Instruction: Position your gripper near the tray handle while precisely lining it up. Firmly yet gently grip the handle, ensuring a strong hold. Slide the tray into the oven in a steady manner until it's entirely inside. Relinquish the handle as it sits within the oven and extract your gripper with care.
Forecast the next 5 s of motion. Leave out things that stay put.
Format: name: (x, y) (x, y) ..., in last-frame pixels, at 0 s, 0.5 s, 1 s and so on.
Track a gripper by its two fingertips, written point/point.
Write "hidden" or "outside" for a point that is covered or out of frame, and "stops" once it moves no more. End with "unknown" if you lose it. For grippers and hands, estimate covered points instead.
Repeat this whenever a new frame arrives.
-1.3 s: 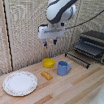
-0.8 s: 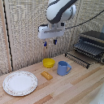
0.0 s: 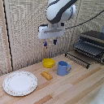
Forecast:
gripper: (54, 43)/(46, 45) (58, 42)/(50, 45) (62, 41)/(54, 45) (65, 40)/(57, 45) (68, 39)/(62, 45) (72, 40)/(67, 47) (76, 40)/(70, 47) (79, 43)/(74, 50) (83, 45)/(77, 51) (84, 48)/(79, 54) (85, 50)/(81, 56)

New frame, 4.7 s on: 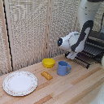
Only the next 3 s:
grey ribbed oven tray: (90, 48) (90, 48) (90, 48) (92, 47) (94, 46) (96, 45) (98, 44)
gripper: (85, 49)/(80, 55) (85, 51)/(82, 56) (85, 53)/(84, 54) (86, 52)/(86, 53) (87, 50)/(87, 50) (89, 50)/(89, 51) (94, 49)/(93, 49)

